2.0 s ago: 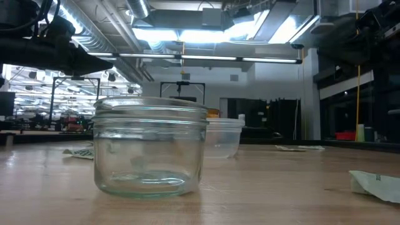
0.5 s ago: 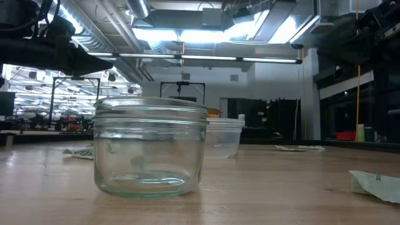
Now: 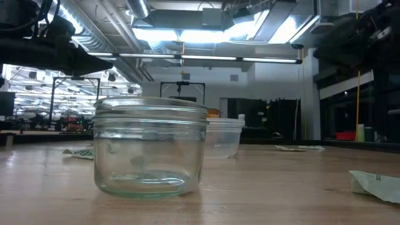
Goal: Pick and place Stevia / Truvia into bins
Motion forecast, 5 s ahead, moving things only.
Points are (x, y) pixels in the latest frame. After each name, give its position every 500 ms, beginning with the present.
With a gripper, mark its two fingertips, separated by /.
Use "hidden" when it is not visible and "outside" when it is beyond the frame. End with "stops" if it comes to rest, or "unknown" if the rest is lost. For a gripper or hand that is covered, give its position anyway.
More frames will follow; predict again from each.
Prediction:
robot's left gripper: (112, 66)/(112, 66) (111, 54)/(111, 54) (125, 57)/(125, 57) (140, 65)/(140, 65) (148, 84)/(148, 84) (147, 88)/(147, 89) stops
robot's right gripper: (316, 53)/(315, 54) (310, 62)/(310, 62) (301, 66)/(301, 66) (298, 75)/(298, 75) (297, 88)/(297, 89) (308, 102)/(313, 103) (306, 111)/(317, 113) (308, 126)/(320, 126) (313, 137)/(324, 136) (310, 146)/(321, 145) (312, 151)/(322, 150)

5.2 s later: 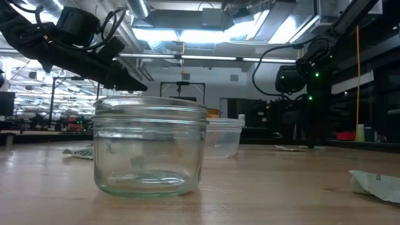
small pale green sweetener packet: (311, 148) (309, 146) (300, 139) (287, 104) (282, 87) (270, 79) (258, 81) (239, 75) (225, 73) (225, 101) (214, 117)
robot's left gripper: (146, 88)/(147, 89) (146, 88)/(147, 89) (146, 88)/(147, 89) (146, 89)/(147, 90) (145, 92)/(146, 91) (145, 91)/(146, 91) (145, 84)/(145, 84) (143, 81)/(143, 81) stops
robot's right gripper: (313, 151)/(321, 150) (318, 151)/(318, 151) (302, 140)/(302, 140) (288, 104)/(288, 104) (282, 88)/(282, 88) (269, 80)/(269, 80) (257, 82)/(257, 82) (234, 75)/(234, 75) (221, 69)/(221, 69) (221, 102)/(221, 102) (212, 120)/(212, 120)

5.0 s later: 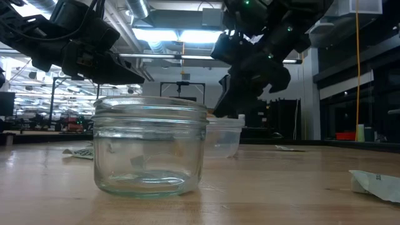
small pale green sweetener packet: (214, 117) (214, 122) (212, 139) (212, 143) (212, 146) stops
robot's left gripper: (144, 80)/(144, 80) (144, 80)/(144, 80) (144, 80)/(144, 80) (144, 80)/(144, 80) (145, 79)/(144, 79) (153, 56)/(155, 55) (148, 77)/(154, 76) (114, 85)/(123, 84) (98, 109)/(108, 111) (88, 129)/(97, 135) (101, 141)/(110, 147)
robot's right gripper: (212, 120)/(212, 120) (212, 126)/(212, 126) (213, 125)/(211, 124) (224, 67)/(223, 68) (232, 75)/(232, 75) (236, 85)/(236, 85) stops

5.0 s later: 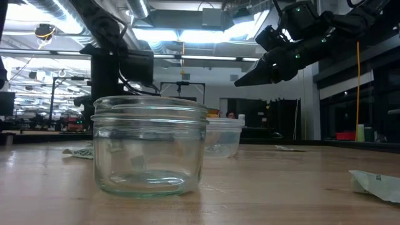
pale green sweetener packet: (114, 147) (114, 147) (114, 147) (114, 146) (115, 135) (127, 100) (138, 79) (129, 72) (156, 69) (206, 91) (213, 106)
robot's left gripper: (101, 141)/(110, 147) (98, 144)/(107, 149) (97, 149)/(105, 151) (103, 150)/(104, 151) (113, 133)/(113, 133) (133, 97)/(133, 97) (137, 76)/(137, 76) (126, 71)/(126, 71) (156, 69)/(156, 69) (205, 93)/(205, 93) (206, 108)/(206, 108)
robot's right gripper: (235, 84)/(235, 84) (235, 84)/(235, 84) (235, 84)/(235, 84) (235, 84)/(235, 84) (235, 84)/(235, 84) (235, 84)/(235, 84) (234, 82)/(234, 82) (234, 82)/(234, 82) (234, 81)/(234, 81) (235, 84)/(235, 84) (241, 97)/(241, 97)

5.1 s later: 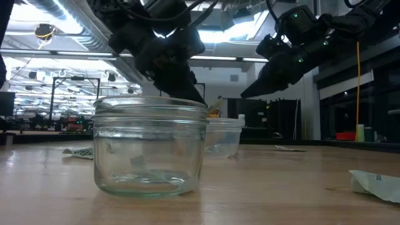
pale green sweetener packet: (212, 108) (212, 128) (211, 148) stops
robot's left gripper: (206, 108)/(206, 108) (206, 108)/(206, 108) (204, 109)/(202, 108) (173, 103)/(173, 103) (156, 89)/(156, 89) (154, 88)/(154, 88) (157, 84)/(157, 84) stops
robot's right gripper: (241, 96)/(241, 97) (241, 96)/(241, 97) (241, 96)/(241, 96) (255, 115)/(255, 115) (260, 120)/(261, 120) (269, 128)/(271, 128) (277, 135)/(279, 136) (277, 139)/(278, 138) (280, 150)/(282, 148) (279, 155)/(280, 154) (275, 151)/(275, 151)

